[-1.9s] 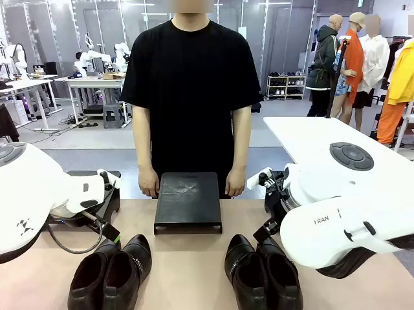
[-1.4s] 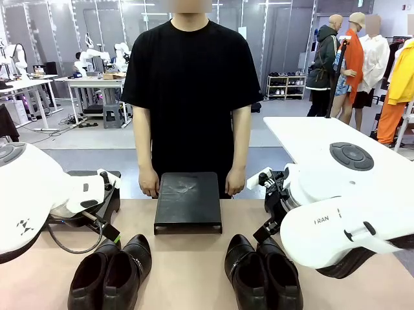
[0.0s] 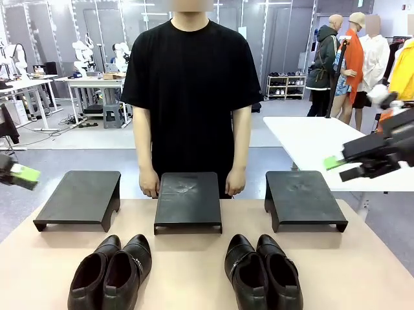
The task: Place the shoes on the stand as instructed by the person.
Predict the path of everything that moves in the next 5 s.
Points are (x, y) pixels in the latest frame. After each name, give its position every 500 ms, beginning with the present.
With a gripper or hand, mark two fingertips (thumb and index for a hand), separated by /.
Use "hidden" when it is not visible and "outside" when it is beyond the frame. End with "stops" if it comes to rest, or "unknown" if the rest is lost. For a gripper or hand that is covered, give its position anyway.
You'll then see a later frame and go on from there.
hand on the left: (158, 192)/(155, 198) (158, 192)/(156, 198) (160, 191)/(158, 196) (169, 185)/(164, 191) (162, 192)/(158, 198) (154, 196)/(150, 202) (145, 196)/(141, 202) (151, 195)/(147, 200) (170, 188)/(166, 194) (177, 184)/(172, 191) (168, 188)/(164, 194)
hand on the right: (226, 191)/(230, 196) (227, 192)/(230, 196) (230, 192)/(234, 196) (229, 191)/(234, 194) (263, 112)/(276, 107) (270, 92)/(290, 89) (246, 146)/(267, 156) (248, 145)/(268, 157) (252, 143)/(272, 157) (257, 143)/(274, 158) (253, 143)/(271, 158)
robot's left gripper: (35, 179)/(35, 186) outside outside outside stops
robot's right gripper: (341, 178)/(325, 166) outside outside outside outside outside outside outside (372, 216)/(352, 188) (312, 228)/(281, 209) (288, 246)/(254, 233)

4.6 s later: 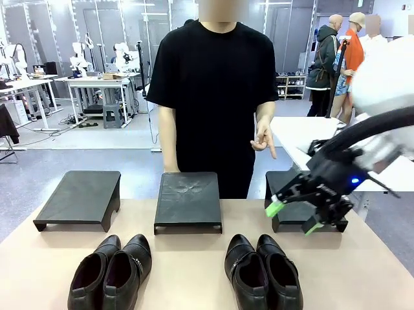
pair of black leather shoes: (264, 276) (264, 276) (264, 276) (264, 276) (264, 276) (264, 276) (265, 268) (281, 240) (321, 200) (319, 185) (318, 183)
hand on the left: (177, 184)/(172, 191) (166, 189)/(162, 195) (159, 192)/(156, 197) stops
hand on the right: (258, 143)/(275, 158) (252, 143)/(270, 158) (247, 143)/(267, 157) (247, 142)/(267, 156) (247, 141)/(267, 156) (247, 140)/(267, 155) (247, 140)/(267, 155) (247, 138)/(266, 153) (247, 136)/(266, 152) stops
robot's right gripper: (302, 232)/(270, 214) (287, 250)/(252, 239) (280, 268)/(245, 260) (281, 280)/(246, 274) (275, 289)/(259, 288) (271, 292)/(259, 292) (266, 288)/(263, 288) (284, 250)/(280, 250) (332, 208)/(328, 208) (326, 191)/(323, 191) (324, 192)/(321, 192)

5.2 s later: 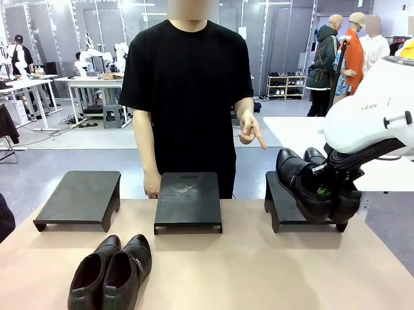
pair of black leather shoes: (318, 185) (311, 184) (305, 182) (302, 183) (301, 185) (302, 186) stops
hand on the left: (159, 193)/(156, 198) (159, 193)/(156, 198) (159, 193)/(156, 198) (159, 193)/(156, 198) (159, 193)/(156, 198) (160, 193)/(157, 198) (160, 193)/(157, 198) (160, 193)/(157, 198) (161, 192)/(158, 198) (166, 188)/(161, 194) (176, 184)/(171, 191)
hand on the right: (245, 134)/(265, 149) (245, 134)/(265, 149) (245, 134)/(265, 149) (245, 134)/(265, 149) (246, 134)/(266, 149) (247, 134)/(267, 150) (247, 135)/(267, 150) (240, 147)/(254, 159) (241, 178)/(247, 180) (251, 184)/(255, 188) (250, 188)/(254, 192)
robot's right gripper: (324, 194)/(321, 194) (316, 193)/(314, 193) (311, 190)/(308, 190) (306, 192)/(304, 192) (305, 195)/(303, 195) (308, 195)/(302, 195) (317, 191)/(293, 190) (319, 189)/(292, 188) (320, 189)/(293, 188) (320, 189)/(293, 188) (316, 178)/(290, 171)

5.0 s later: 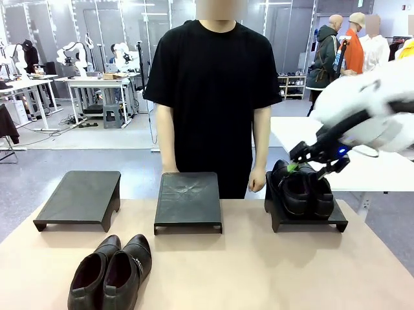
hand on the left: (176, 184)/(171, 191) (182, 182)/(177, 190) (176, 182)/(170, 188) (145, 136)/(139, 139) (108, 78)/(103, 77) (110, 136)/(97, 143) (110, 158)/(94, 169) (109, 157)/(93, 168) (112, 154)/(95, 167) (117, 151)/(99, 165) (119, 149)/(101, 164)
hand on the right: (250, 188)/(254, 192) (257, 188)/(261, 192) (249, 190)/(253, 195) (236, 193)/(240, 197) (222, 196)/(226, 199) (220, 191)/(223, 195) (217, 189)/(221, 193) (216, 190)/(220, 195) (221, 192)/(224, 197) (228, 193)/(232, 197) (233, 194)/(236, 198)
robot's left gripper: outside outside outside outside outside outside outside outside (23, 200)/(11, 210) (78, 225)/(53, 230) (100, 269)/(71, 267)
robot's right gripper: (316, 178)/(290, 171) (358, 192)/(339, 171) (409, 232)/outside outside stops

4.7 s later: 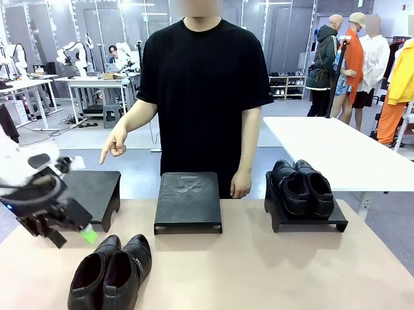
pair of black leather shoes: (109, 276) (109, 276) (109, 276) (109, 276) (109, 276) (109, 276) (109, 275) (109, 274) (95, 251) (83, 234) (79, 227)
robot's left gripper: (93, 242)/(65, 244) (102, 274)/(72, 271) (103, 273)/(72, 271) (117, 273)/(84, 272) (124, 272)/(89, 275) (115, 285)/(96, 286) (109, 291)/(106, 291) (109, 287)/(106, 287) (99, 261)/(96, 261) (82, 241)/(78, 242) (81, 244)/(77, 245)

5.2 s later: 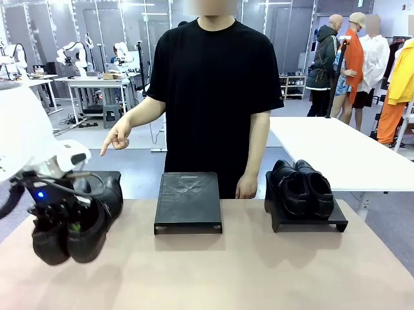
pair of black leather shoes: (77, 220) (61, 188) (67, 182) (70, 183) (74, 187) (77, 191) stops
hand on the left: (120, 142)/(102, 156) (119, 140)/(100, 153) (120, 139)/(102, 150) (118, 136)/(100, 147) (117, 136)/(98, 148) (118, 137)/(98, 150) (133, 150)/(117, 160) (169, 181)/(163, 185) (160, 187)/(158, 193) (165, 186)/(160, 192) (164, 186)/(160, 192)
robot's left gripper: (76, 230)/(72, 230) (59, 197)/(56, 197) (66, 190)/(63, 190) (67, 191)/(64, 191) (72, 194)/(69, 194) (80, 192)/(63, 191) (82, 186)/(60, 185) (81, 185)/(56, 183) (81, 185)/(57, 184) (81, 185)/(57, 184) (78, 179)/(53, 180)

